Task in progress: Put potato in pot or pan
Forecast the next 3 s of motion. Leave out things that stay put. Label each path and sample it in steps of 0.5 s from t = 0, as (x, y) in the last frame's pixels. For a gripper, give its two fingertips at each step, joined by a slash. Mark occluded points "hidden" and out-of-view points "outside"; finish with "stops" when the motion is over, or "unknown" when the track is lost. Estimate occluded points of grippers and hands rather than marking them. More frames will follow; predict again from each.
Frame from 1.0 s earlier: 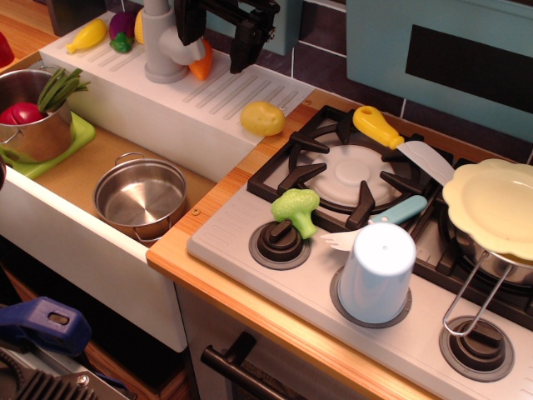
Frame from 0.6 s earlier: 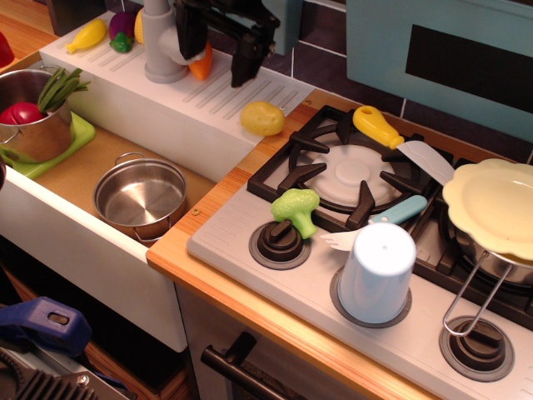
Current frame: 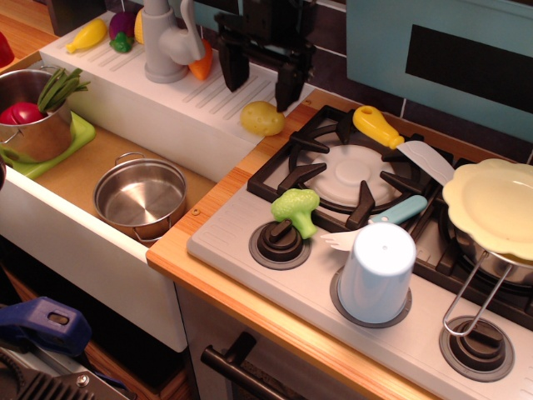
yellow potato: (262, 118) (267, 116) (264, 118) (258, 119) (227, 97) (177, 142) (127, 188)
black robot gripper: (232, 91)/(281, 111) (244, 107)/(289, 125) (238, 128)/(279, 144) (233, 133)/(266, 146) (201, 113)/(235, 127) (142, 130)/(181, 145) (84, 147)/(127, 162)

